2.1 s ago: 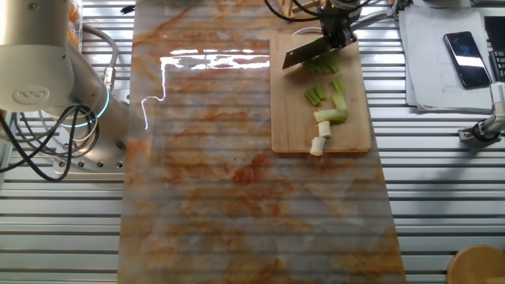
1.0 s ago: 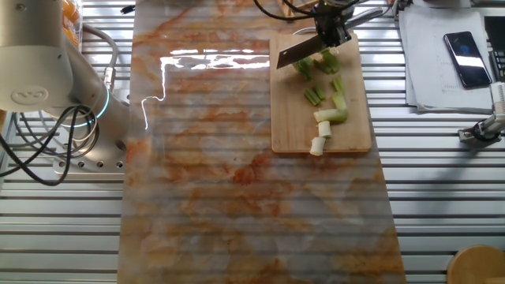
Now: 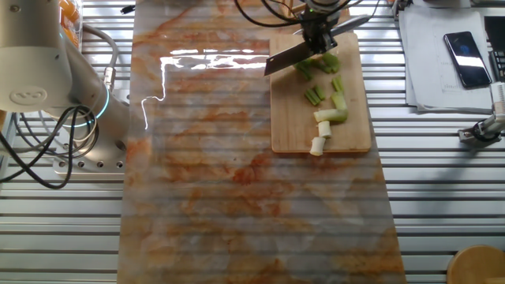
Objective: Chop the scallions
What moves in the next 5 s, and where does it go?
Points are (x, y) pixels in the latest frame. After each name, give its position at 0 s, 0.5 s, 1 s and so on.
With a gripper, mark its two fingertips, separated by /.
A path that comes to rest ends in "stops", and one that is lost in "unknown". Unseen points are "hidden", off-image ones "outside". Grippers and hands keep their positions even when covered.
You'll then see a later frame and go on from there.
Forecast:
steel cleaver knife: (308, 48) (306, 50) (303, 53) (302, 54) (309, 53) (314, 52) (314, 51) (304, 55) (314, 52) (324, 49) (316, 53)
dark green scallion piece: (303, 69) (303, 70) (303, 70) (303, 70) (310, 69) (314, 69) (314, 69) (304, 72) (315, 69) (325, 66) (318, 69)
wide light green scallion piece: (331, 61) (331, 61) (331, 61) (331, 61) (332, 62) (334, 62) (336, 61) (336, 61) (337, 61) (341, 61) (342, 60)
thin green scallion piece: (321, 66) (321, 66) (321, 66) (321, 66) (324, 66) (326, 66) (327, 65) (327, 66) (328, 66) (332, 64) (333, 64)
gripper: (312, 53)/(312, 53) (308, 55)/(309, 56) (306, 58)/(306, 58) (306, 59)/(306, 59) (314, 57)/(314, 57) (323, 54)/(323, 54) (318, 56)/(318, 57) (306, 61)/(306, 61) (319, 57)/(319, 57) (329, 54)/(329, 54) (321, 56)/(322, 56)

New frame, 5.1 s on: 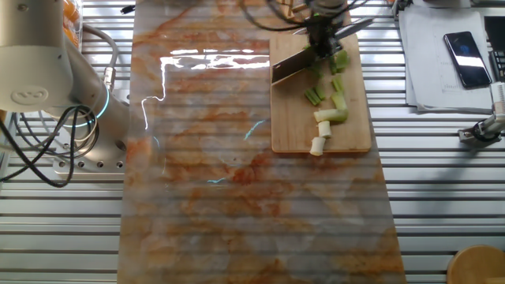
steel cleaver knife: (313, 54) (307, 56) (317, 54) (321, 49) (323, 38) (323, 27) (321, 13) (310, 3) hidden hidden hidden
dark green scallion piece: (316, 70) (303, 77) stops
split green scallion tip: (306, 54) hidden (297, 61) stops
gripper: (313, 60)/(313, 60) (308, 61)/(309, 62) (321, 59)/(321, 59) (325, 55)/(326, 55) (327, 46)/(328, 46) (332, 34)/(332, 35) (334, 18)/(334, 19) outside outside outside outside

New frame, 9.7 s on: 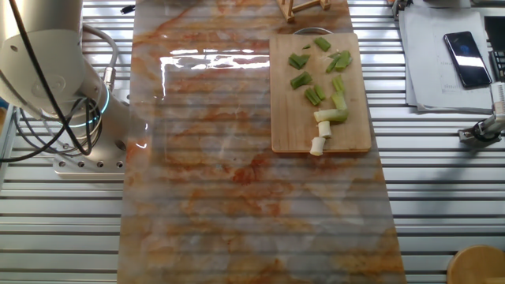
gripper: outside outside outside outside outside outside outside outside outside outside/(318, 0) outside

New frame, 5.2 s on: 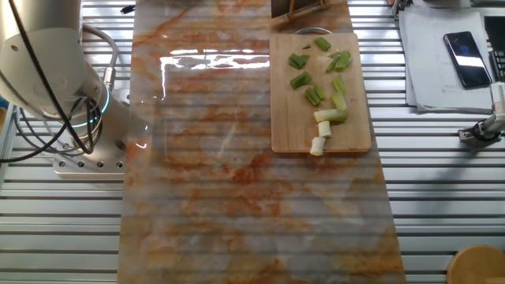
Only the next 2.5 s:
gripper: outside outside outside outside outside (326, 2)/(328, 6)

